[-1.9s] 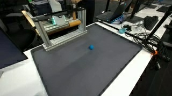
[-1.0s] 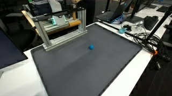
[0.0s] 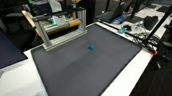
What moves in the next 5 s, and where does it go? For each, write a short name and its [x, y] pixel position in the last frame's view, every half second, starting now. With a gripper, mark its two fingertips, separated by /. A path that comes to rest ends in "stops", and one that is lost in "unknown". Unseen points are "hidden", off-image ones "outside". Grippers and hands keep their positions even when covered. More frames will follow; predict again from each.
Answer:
gripper: outside [71, 2]/[80, 2] [71, 6]/[79, 5] [69, 7]/[78, 6] [69, 7]/[77, 6] [69, 8]/[77, 7] [69, 8]/[77, 7] [70, 9]/[76, 8] [70, 9]/[75, 8] [71, 9]/[75, 8] [73, 6]/[77, 6]

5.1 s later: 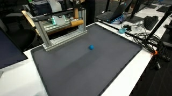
wooden roller: [77, 20] [83, 25] [85, 26] [88, 30] [90, 36] [92, 39] [92, 40] [92, 41] [92, 41] stops
gripper: [73, 6]/[78, 6] [80, 11]/[85, 10] [80, 12]/[85, 12] [85, 18]/[89, 17] [87, 24]/[91, 23] [89, 28]/[93, 26] [90, 30]/[94, 28] [90, 31]/[94, 29] [90, 31]/[94, 30] [91, 32]/[95, 30] [91, 32]/[95, 31]

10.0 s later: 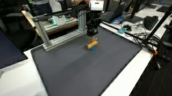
wooden roller: [92, 43] [92, 43] [91, 42] [89, 42] [86, 41] [84, 39] [88, 38] [91, 39] [92, 41] [92, 44] [93, 45]
gripper: [91, 34]/[95, 32] [91, 34]/[95, 32] [91, 34]/[94, 32] [90, 34]/[94, 32] [87, 33]/[90, 31] [84, 30]/[87, 29] [89, 25]/[91, 24] [92, 26]/[92, 25] [93, 31]/[93, 29] [92, 34]/[92, 31] [93, 34]/[93, 32]

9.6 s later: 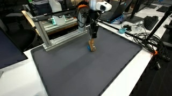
wooden roller: [92, 45] [92, 45] [92, 45] [91, 45] [89, 45] [85, 45] [84, 45] [86, 44] [88, 40] [92, 39] [95, 39]
gripper: [93, 35]/[92, 33] [93, 35]/[92, 33] [93, 35]/[92, 32] [93, 35]/[92, 32] [93, 35]/[92, 32] [91, 35]/[89, 32] [86, 36]/[86, 33] [87, 35]/[88, 32] [85, 29]/[89, 27] [90, 28]/[94, 26] [92, 27]/[96, 25]

